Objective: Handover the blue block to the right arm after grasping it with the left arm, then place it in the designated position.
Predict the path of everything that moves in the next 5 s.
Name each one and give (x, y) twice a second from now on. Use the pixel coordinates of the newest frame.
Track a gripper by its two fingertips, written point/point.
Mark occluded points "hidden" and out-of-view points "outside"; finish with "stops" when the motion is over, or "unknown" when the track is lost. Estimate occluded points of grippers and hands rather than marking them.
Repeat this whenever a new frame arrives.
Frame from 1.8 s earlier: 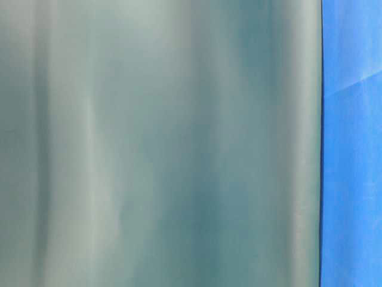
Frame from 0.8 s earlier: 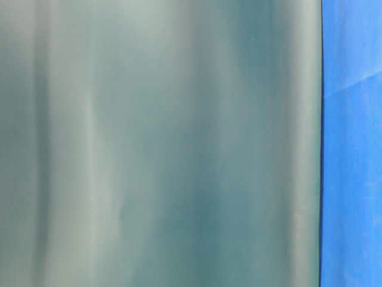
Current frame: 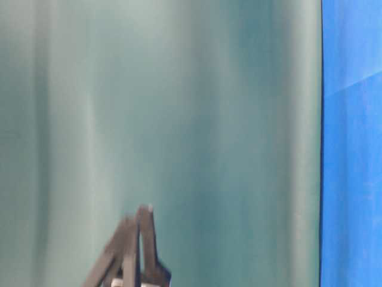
robot's left gripper: (133, 209)/(112, 226) (148, 158)/(131, 159) (212, 155)/(209, 151) (237, 153)/(243, 150) (236, 152)/(242, 149) (236, 152)/(241, 148) (236, 151)/(241, 147) (299, 157)/(320, 152) (373, 151)/outside outside outside

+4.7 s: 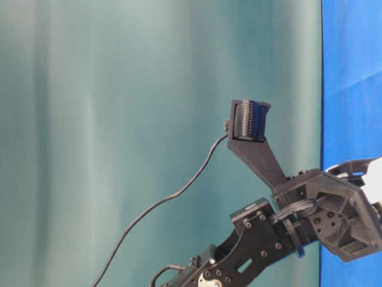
blue block: hidden hidden (355, 169) (268, 168) (187, 170) (166, 172) (166, 172) (156, 170) (133, 176) (120, 200) (118, 203)
robot's left gripper: outside outside outside (263, 154)/(269, 152) (173, 156)/(165, 155) (173, 158)/(166, 157) (173, 158)/(166, 157) (171, 156)/(164, 155) (129, 159)/(117, 161) (116, 184)/(101, 189) (114, 187)/(98, 193)

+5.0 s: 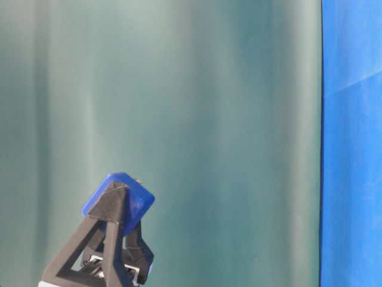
blue block: (118, 203) (118, 203) (118, 203) (118, 203) (118, 203) (118, 203) (118, 203) (116, 204) (114, 204) (112, 205) (107, 206)
robot's right gripper: outside outside outside outside outside outside outside/(54, 13) (123, 101)/(49, 120) (111, 180)/(38, 192) (109, 186)/(38, 196) (93, 190)/(53, 195)

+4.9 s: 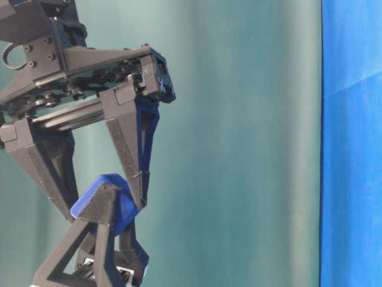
blue block: (107, 206) (109, 206) (108, 206) (113, 194) (113, 156) (105, 106) (97, 57) (110, 50) (118, 46) (121, 44) (125, 43)
robot's left gripper: (109, 189)/(91, 196) (112, 188)/(95, 195) (116, 187)/(89, 197) (118, 186)/(86, 199) (120, 186)/(88, 199) (123, 187)/(93, 200) stops
robot's right gripper: (90, 190)/(51, 196) (93, 189)/(54, 196) (92, 190)/(53, 196) (98, 188)/(59, 195) (96, 106)/(57, 116) (88, 38)/(50, 51) (89, 37)/(55, 51) (71, 33)/(70, 49) (83, 33)/(94, 45) stops

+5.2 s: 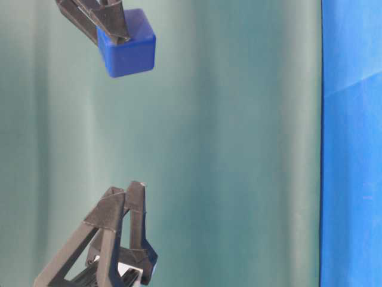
blue block: (126, 42) (155, 26) (179, 12) (187, 7) (204, 9) (252, 37) (301, 66) (379, 144) hidden hidden hidden
robot's right gripper: (85, 33)/(97, 44) (88, 32)/(100, 43) (155, 1)/(163, 11) outside/(166, 9) outside/(166, 8) (177, 13)/(182, 23) (263, 87)/(260, 90) (340, 161)/(332, 157) (376, 191)/(366, 184) (371, 195)/(362, 188) (379, 195)/(369, 188)

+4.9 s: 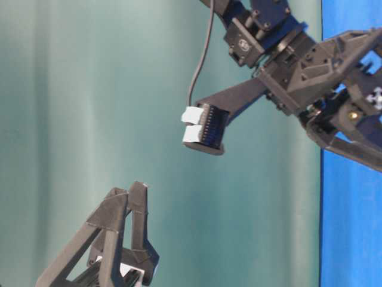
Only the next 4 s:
robot's left gripper: (125, 188)/(95, 201) (124, 188)/(94, 201) (123, 188)/(92, 203) (122, 188)/(90, 203) (120, 187)/(87, 202) (115, 185)/(81, 200) stops
robot's right gripper: (377, 195)/(367, 188) (379, 207)/(358, 190) (318, 190)/(308, 176) (187, 117)/(200, 114) (108, 39)/(135, 49) (98, 35)/(127, 46) (80, 29)/(114, 49) (82, 22)/(116, 47) (83, 23)/(116, 47)

